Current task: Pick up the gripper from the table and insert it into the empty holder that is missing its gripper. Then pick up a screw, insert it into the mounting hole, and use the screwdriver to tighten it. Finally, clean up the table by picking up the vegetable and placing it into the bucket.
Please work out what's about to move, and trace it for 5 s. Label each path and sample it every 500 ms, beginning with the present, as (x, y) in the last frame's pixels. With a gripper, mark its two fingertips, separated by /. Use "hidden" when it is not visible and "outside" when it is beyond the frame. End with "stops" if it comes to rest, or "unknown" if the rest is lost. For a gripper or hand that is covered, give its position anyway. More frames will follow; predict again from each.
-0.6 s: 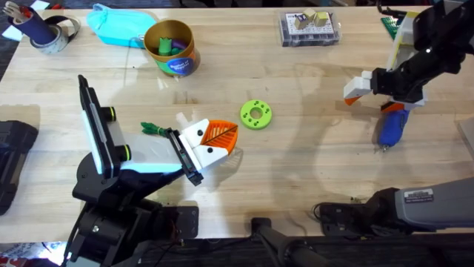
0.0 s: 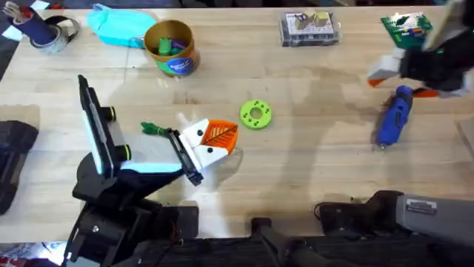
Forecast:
blue electric screwdriver: (396, 116) (396, 116) (396, 116) (397, 115) (401, 101) (405, 76) (388, 61) (349, 52) (279, 37) (223, 38) (206, 50)
robot's right gripper: (373, 84)/(412, 94) (398, 96)/(435, 113) (380, 100)/(411, 115) (397, 109)/(399, 110) (394, 102)/(394, 102) (402, 59)/(402, 59) (414, 25)/(414, 25) (355, 30)/(355, 30) (260, 21)/(260, 21) (208, 6)/(208, 6) (190, 27)/(190, 27)

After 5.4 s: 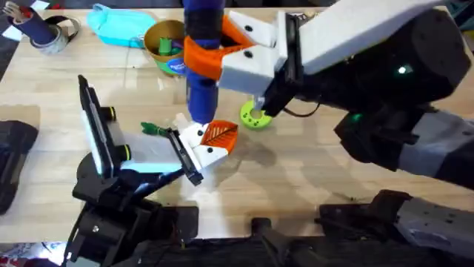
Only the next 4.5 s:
blue electric screwdriver: (203, 56) (196, 57) (196, 56) (195, 58) (195, 60) (193, 63) (191, 66) (191, 52) (223, 30) (268, 33)
robot's right gripper: (185, 37)/(185, 37) (178, 46)/(178, 46) (177, 44)/(177, 44) (176, 46)/(176, 46) (177, 52)/(177, 52) (177, 54)/(177, 54) (175, 58)/(175, 58) (174, 37)/(174, 37) outside (272, 59)/(272, 59)

